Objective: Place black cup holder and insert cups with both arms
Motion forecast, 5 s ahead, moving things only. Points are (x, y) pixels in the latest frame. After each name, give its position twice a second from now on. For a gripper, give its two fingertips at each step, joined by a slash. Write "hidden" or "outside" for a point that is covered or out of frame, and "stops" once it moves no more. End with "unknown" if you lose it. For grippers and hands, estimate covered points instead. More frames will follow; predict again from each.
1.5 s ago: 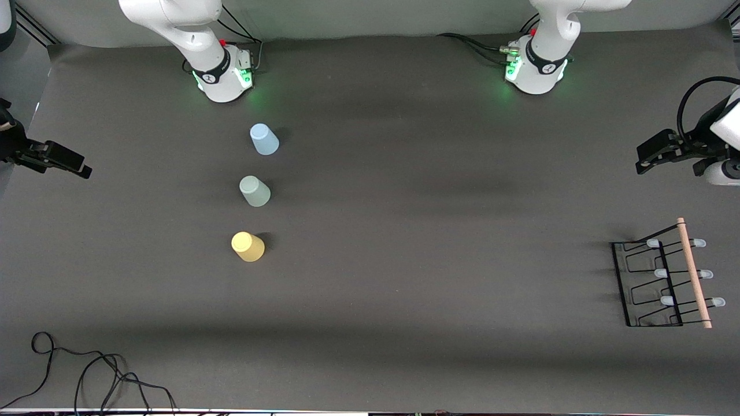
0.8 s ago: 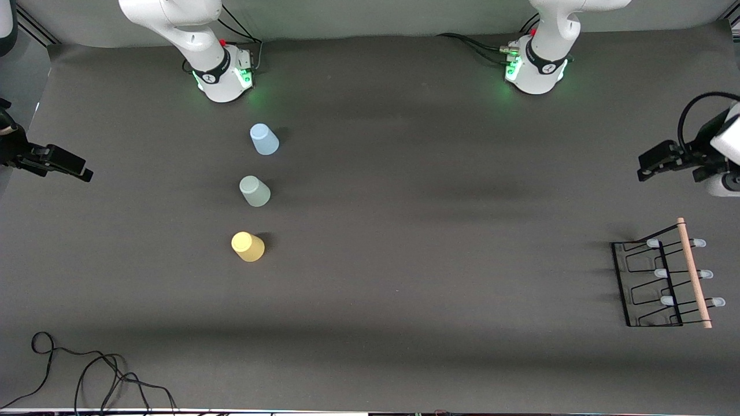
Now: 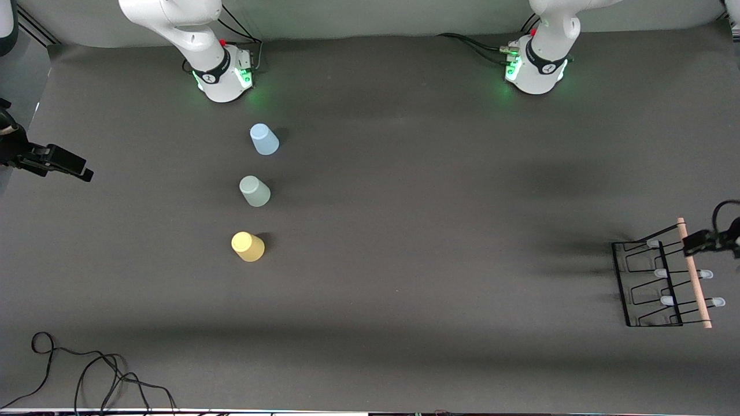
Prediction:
black wire cup holder with wooden handle: (664, 277) (667, 275) (670, 272) (652, 264) (568, 238) (495, 215) (466, 207) (448, 205) (437, 208) stops
robot's left gripper: (687, 253)/(733, 255) (673, 266)/(706, 270) (688, 271)/(696, 272) (686, 255)/(694, 256) (583, 228)/(591, 228) (500, 202)/(507, 202) (467, 194)/(473, 194) (447, 194)/(453, 194) (436, 196)/(447, 196) (432, 193)/(468, 192) (431, 193)/(466, 193)

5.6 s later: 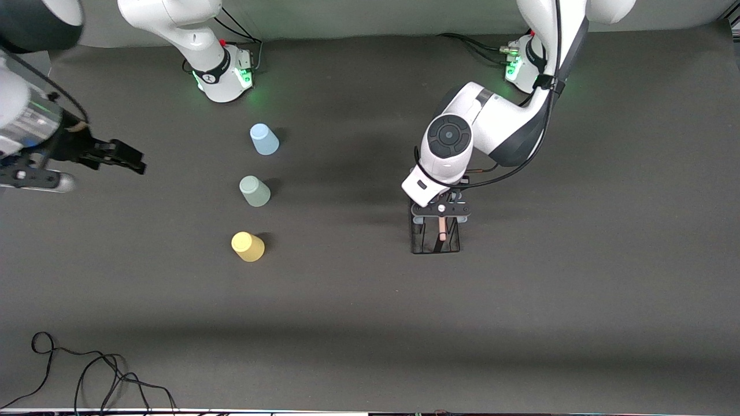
black wire cup holder with wooden handle: (437, 208) (431, 210) (413, 204) (396, 199) stops
robot's left gripper: (431, 192)/(443, 192) (428, 193)/(434, 193) (405, 182)/(411, 182) (389, 182)/(394, 182) (377, 182)/(401, 182) (445, 201)/(486, 198) (559, 202)/(602, 202) (635, 182)/(686, 184) (649, 183)/(696, 186) (642, 186)/(693, 189) (644, 190)/(695, 193)
robot's right gripper: (100, 166)/(141, 170) (143, 184)/(180, 188) (187, 189)/(220, 194) (211, 191)/(242, 196) (203, 193)/(234, 199) (200, 192)/(231, 198) (206, 188)/(236, 193) (224, 191)/(252, 195) (234, 192)/(261, 197) (236, 187)/(262, 193) (244, 189)/(263, 192)

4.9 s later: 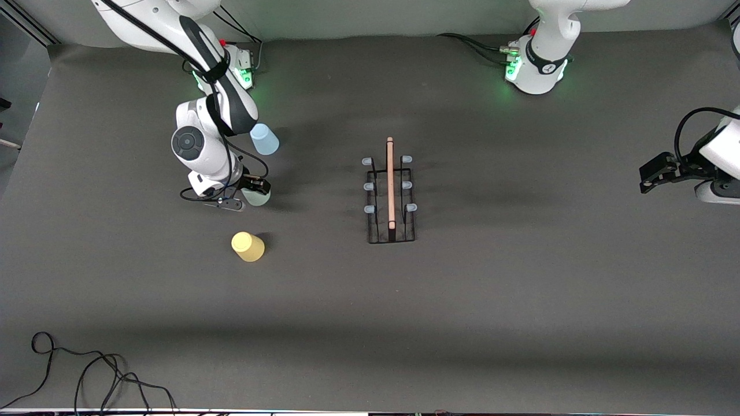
pale green cup: (254, 191) (254, 192) (287, 171) (332, 153) (358, 154) (365, 167) stops
robot's left gripper: (644, 189)/(695, 193) (642, 189)/(693, 193) (638, 187)/(688, 190) (654, 186)/(705, 187) (657, 187)/(707, 187) (660, 183)/(709, 182) (660, 180)/(709, 179) stops
robot's right gripper: (242, 187)/(264, 192) (243, 187)/(262, 192) (275, 164)/(295, 172) (330, 140)/(349, 151) (349, 145)/(366, 156) (356, 158)/(374, 171) (344, 161)/(371, 177) (282, 195)/(315, 207) (223, 233)/(256, 239) (229, 250)/(260, 254) (226, 248)/(256, 251)

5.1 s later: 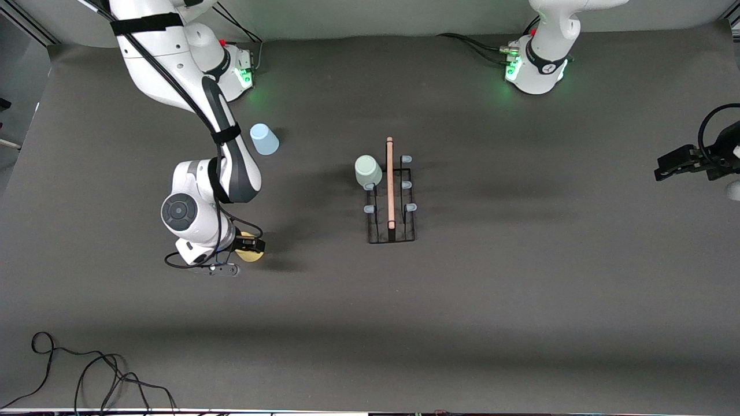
yellow cup: (247, 246) (248, 248) (290, 237) (333, 226) (363, 216) (368, 212) stops
robot's left gripper: (659, 176)/(707, 175) (659, 175)/(708, 175) (659, 175)/(708, 175) (659, 175)/(708, 175) (660, 175)/(709, 175) (660, 175)/(709, 175) (662, 172)/(712, 171) (661, 171)/(710, 171) (657, 171)/(707, 171) (656, 172)/(706, 172) (643, 166)/(694, 164)
robot's right gripper: (227, 246)/(257, 249) (234, 246)/(255, 248) (235, 235)/(257, 241) (315, 219)/(336, 229) (352, 208)/(373, 218) (355, 202)/(377, 212) (337, 196)/(368, 210) (247, 188)/(283, 200) (130, 188)/(168, 196) (80, 176)/(122, 184) (76, 173)/(117, 181)

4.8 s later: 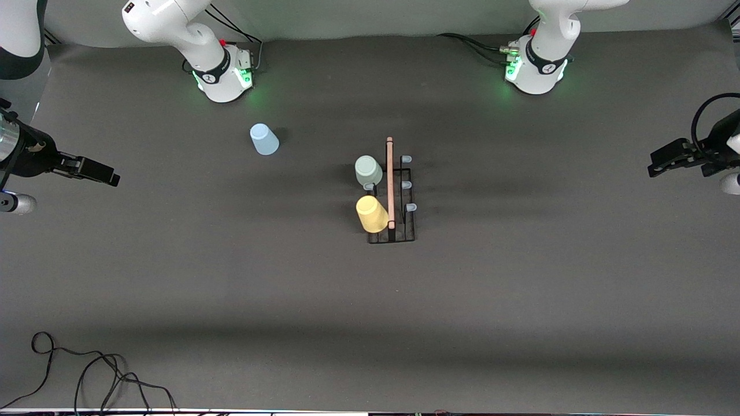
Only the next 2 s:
robot's left gripper: (652, 172)/(701, 171) (644, 159)/(696, 157) stops

